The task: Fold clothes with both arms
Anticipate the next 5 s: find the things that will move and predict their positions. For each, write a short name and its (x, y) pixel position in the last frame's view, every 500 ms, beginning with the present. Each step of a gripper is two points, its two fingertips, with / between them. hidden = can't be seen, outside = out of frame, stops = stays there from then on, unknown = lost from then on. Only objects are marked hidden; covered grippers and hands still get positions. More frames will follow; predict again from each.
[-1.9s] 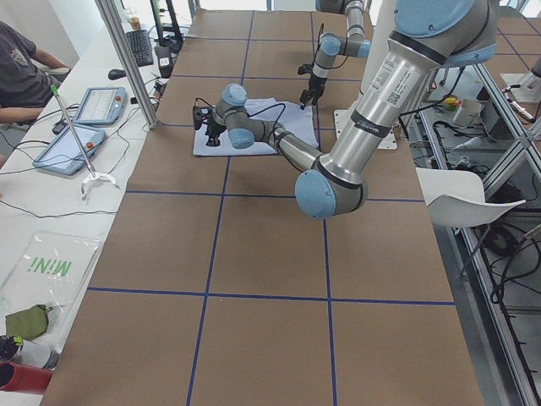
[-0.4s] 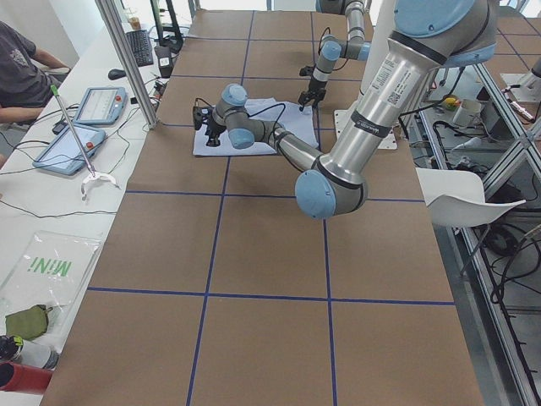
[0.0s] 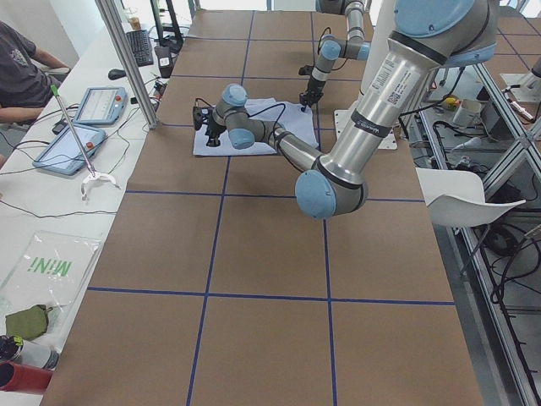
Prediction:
robot's left gripper: (209, 146)/(208, 136) (213, 142)/(212, 132) (262, 141)/(259, 132) (305, 149)/(300, 140) (315, 149)/(311, 141) (320, 151)/(315, 143) (322, 150)/(319, 145) (321, 143)/(321, 143) (323, 115)/(323, 115) (299, 104)/(299, 104) (269, 110)/(269, 110)
robot's right gripper: (303, 112)/(308, 111) (304, 109)/(305, 109) (309, 106)/(309, 106) (310, 107)/(310, 106) (310, 106)/(310, 106) (310, 106)/(310, 106) (309, 106)/(310, 106) (309, 105)/(310, 105) (312, 86)/(313, 87) (293, 72)/(294, 72) (263, 74)/(264, 74)

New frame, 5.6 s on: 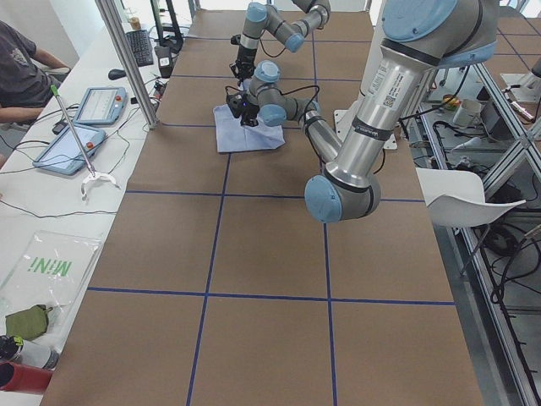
robot's left gripper: (243, 124)/(243, 124) (221, 135)/(220, 135) (198, 145)/(195, 134) (194, 147)/(194, 136) (181, 171)/(186, 160) (177, 213)/(185, 201) (168, 263)/(181, 249) (187, 285)/(200, 264) (212, 283)/(223, 259) (220, 290)/(229, 263) (223, 292)/(233, 262)
robot's right gripper: (240, 87)/(241, 87) (220, 99)/(228, 99) (202, 90)/(219, 88) (205, 72)/(219, 69) (217, 43)/(226, 38) (245, 23)/(249, 16) (263, 11)/(264, 4) (269, 11)/(271, 4) (272, 11)/(274, 5) (267, 11)/(270, 5) (269, 20)/(270, 13)

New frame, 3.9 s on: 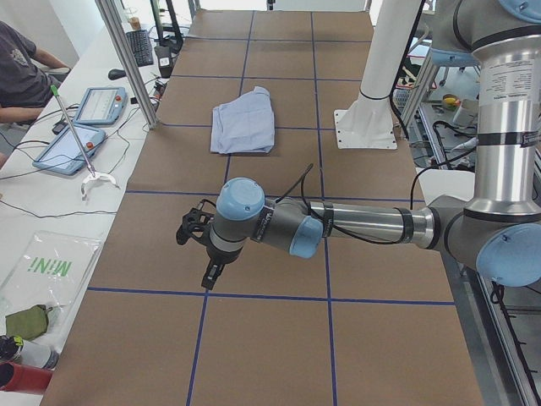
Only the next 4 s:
robot's left gripper: (209, 284)/(220, 261) (218, 287)/(227, 262) (223, 292)/(233, 262) (227, 292)/(236, 263) (224, 287)/(234, 258) stops
robot's right gripper: (272, 11)/(274, 4) (267, 10)/(270, 4) (268, 18)/(270, 11) (271, 22)/(271, 14) (271, 22)/(271, 15) (270, 18)/(271, 11) stops

